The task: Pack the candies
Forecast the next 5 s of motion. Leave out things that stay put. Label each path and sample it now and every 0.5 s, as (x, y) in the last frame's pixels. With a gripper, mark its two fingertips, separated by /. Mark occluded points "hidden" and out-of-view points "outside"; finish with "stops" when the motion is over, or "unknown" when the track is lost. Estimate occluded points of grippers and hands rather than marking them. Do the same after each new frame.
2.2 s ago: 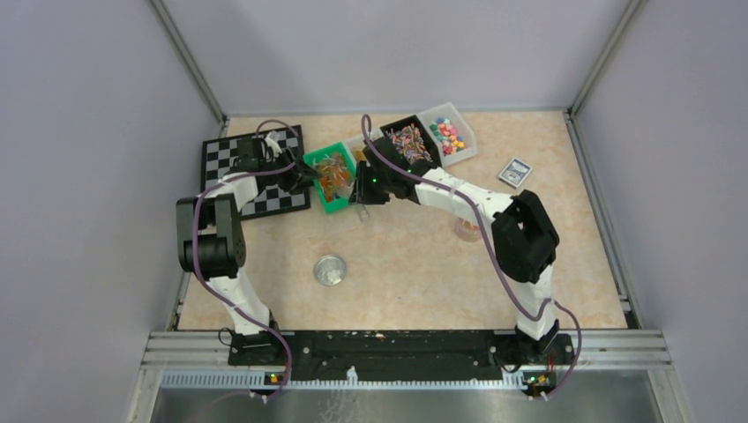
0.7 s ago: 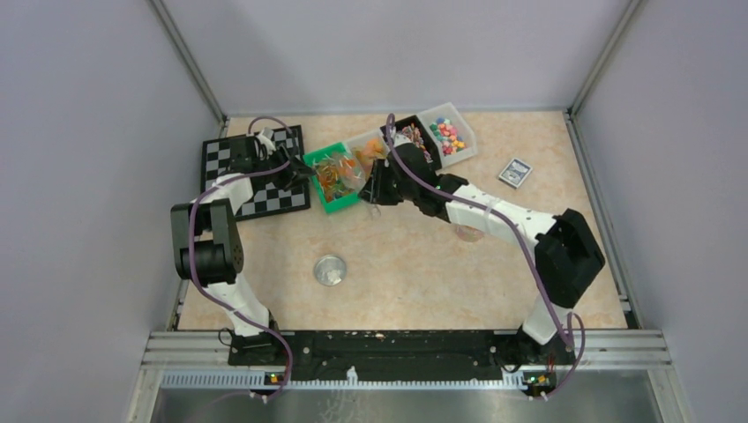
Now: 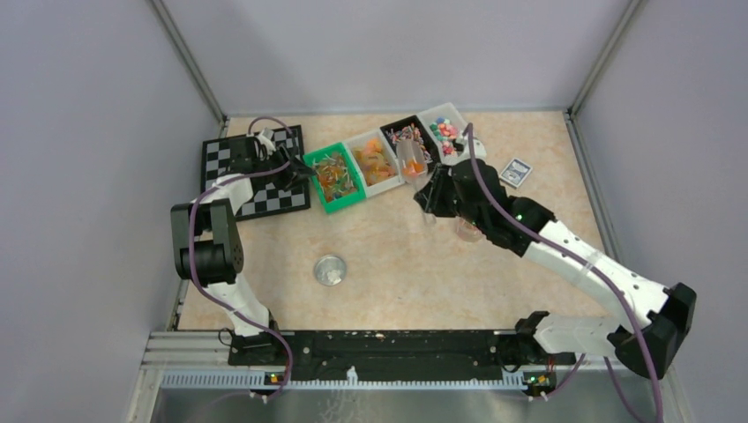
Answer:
clear plastic scoop: (416, 176) (460, 218) (475, 239) (477, 238) (478, 237) (480, 234) (480, 233) (480, 235) (481, 234) (481, 234) (471, 228)
robot's right gripper: (417, 195)/(425, 195) (463, 237)/(471, 239) (475, 255)/(484, 258) (479, 256)/(488, 259) (480, 254)/(488, 256) (483, 247)/(491, 250) (485, 245)/(493, 247) (483, 245)/(492, 247) (485, 240)/(493, 243) stops

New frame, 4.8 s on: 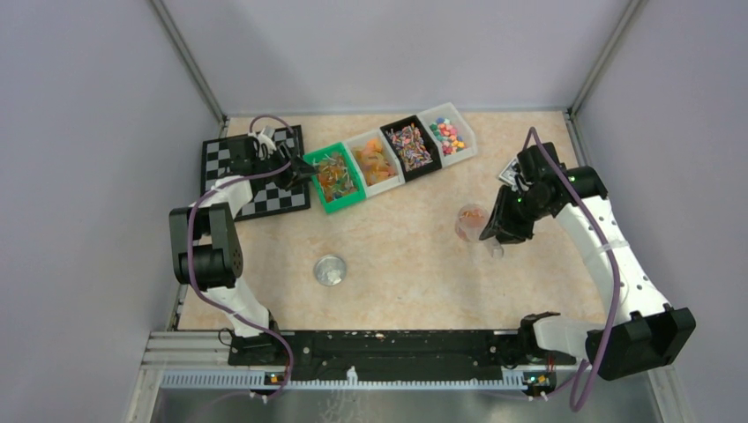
clear plastic scoop: (482, 234) (454, 221) (427, 207) (403, 199) (379, 193) (356, 186) (347, 184) (343, 184) (344, 186) (352, 188) (364, 186)
robot's left gripper: (311, 177)/(317, 170) (311, 176)/(317, 169) (311, 179)/(317, 173) (312, 183)/(318, 177) stops
robot's right gripper: (484, 238)/(492, 241) (475, 232)/(483, 235) (435, 222)/(442, 224) (371, 191)/(379, 192) (351, 190)/(359, 191) (354, 198)/(362, 199) (345, 195)/(353, 197) (342, 200)/(349, 201) (347, 201)/(354, 201) (355, 201)/(362, 201) (361, 201)/(369, 201)

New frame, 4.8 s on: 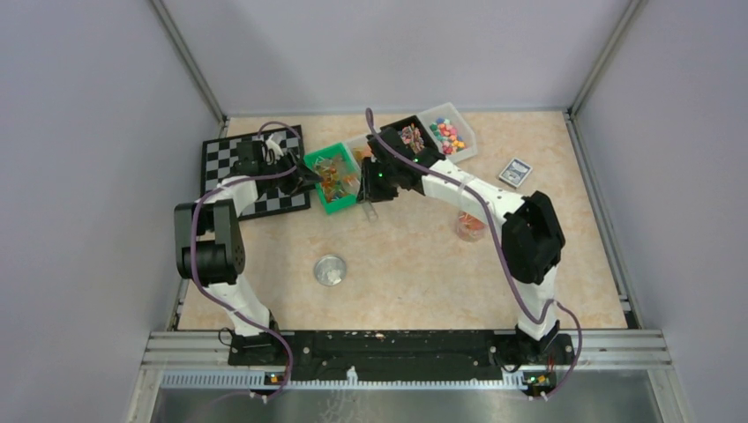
clear plastic scoop: (356, 187) (381, 185) (429, 200) (461, 222) (476, 234) (480, 236) (482, 236) (483, 235) (485, 234) (486, 230) (477, 209)
robot's right gripper: (359, 201)/(366, 201) (378, 198)/(385, 198) (433, 213)/(441, 214) (465, 238)/(473, 240) (479, 251)/(488, 253) (483, 248)/(491, 250) (485, 246)/(493, 248) (488, 246)/(497, 248) (489, 244)/(498, 246) (493, 241)/(502, 243) (479, 229)/(486, 228)

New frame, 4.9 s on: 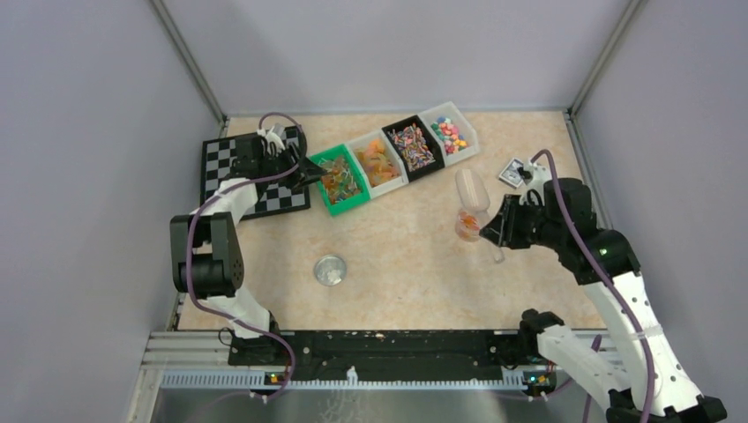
clear plastic scoop: (479, 210) (462, 202) (425, 209) (409, 217) (410, 235) (415, 246) (418, 250) stops
round silver lid: (330, 270) (330, 270) (330, 270) (330, 270) (330, 270) (330, 270) (330, 270) (334, 263) (351, 250) (371, 236) (376, 232)
robot's left gripper: (320, 177)/(326, 171) (313, 178)/(328, 166) (311, 171)/(329, 162) (292, 193)/(315, 183) (305, 232)/(322, 224) (318, 257)/(335, 251) (312, 264)/(327, 258) (318, 263)/(321, 262) (332, 260)/(332, 260) (362, 237)/(362, 237) (375, 239)/(375, 239)
robot's right gripper: (482, 231)/(490, 230) (463, 224)/(470, 224) (425, 231)/(431, 231) (412, 232)/(418, 231) (416, 249)/(422, 248) (421, 261)/(427, 261) (420, 253)/(438, 251) (423, 245)/(440, 242) (419, 246)/(432, 242) (408, 236)/(421, 213) (382, 252)/(391, 215)

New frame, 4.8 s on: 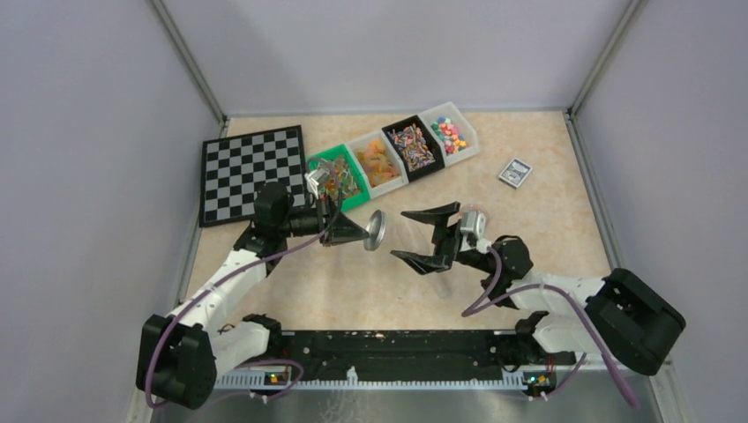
round silver lid: (375, 230) (378, 233) (381, 235) (385, 229) (386, 225) (386, 223) (387, 227) (386, 233) (391, 228) (416, 207) (444, 188)
robot's left gripper: (369, 233)/(369, 233) (378, 243)/(378, 243) (381, 241)/(381, 241) (382, 234)/(382, 234) (382, 228)/(382, 228) (382, 228)/(382, 228) (382, 231)/(382, 231) (382, 236)/(382, 236) (381, 241)/(383, 236) (351, 198)/(373, 194) (299, 189)/(331, 195)
robot's right gripper: (392, 248)/(401, 212) (378, 252)/(389, 214) (378, 252)/(391, 213) (382, 248)/(397, 211) (380, 248)/(396, 211) (381, 243)/(399, 206) (378, 246)/(395, 209) (377, 250)/(392, 212) (379, 246)/(394, 212) (401, 212)/(424, 188) (441, 193)/(470, 187)

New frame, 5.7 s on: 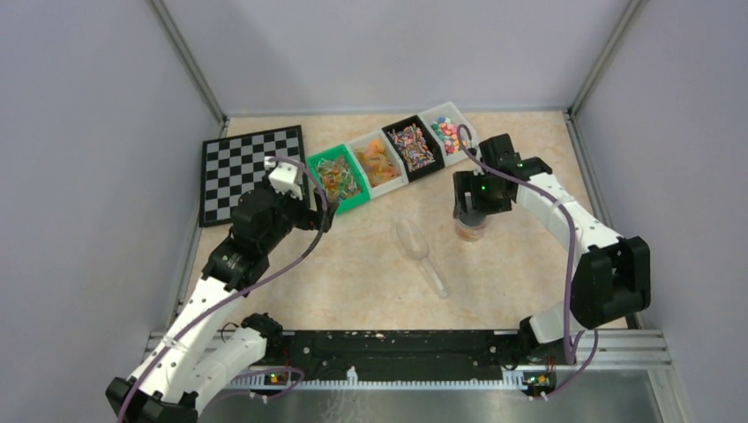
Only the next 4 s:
robot's left gripper: (305, 193)/(336, 202) (306, 193)/(337, 203) (306, 193)/(338, 203) (308, 194)/(339, 204) (309, 194)/(340, 205) (308, 194)/(339, 204) (351, 201)/(371, 208) (414, 202)/(427, 204) (446, 202)/(458, 204)
robot's right gripper: (458, 215)/(485, 212) (464, 222)/(492, 218) (465, 218)/(493, 213) (460, 220)/(490, 214) (455, 218)/(482, 212) (469, 202)/(494, 202) (493, 201)/(506, 207) (490, 204)/(501, 211) (487, 207)/(497, 213)

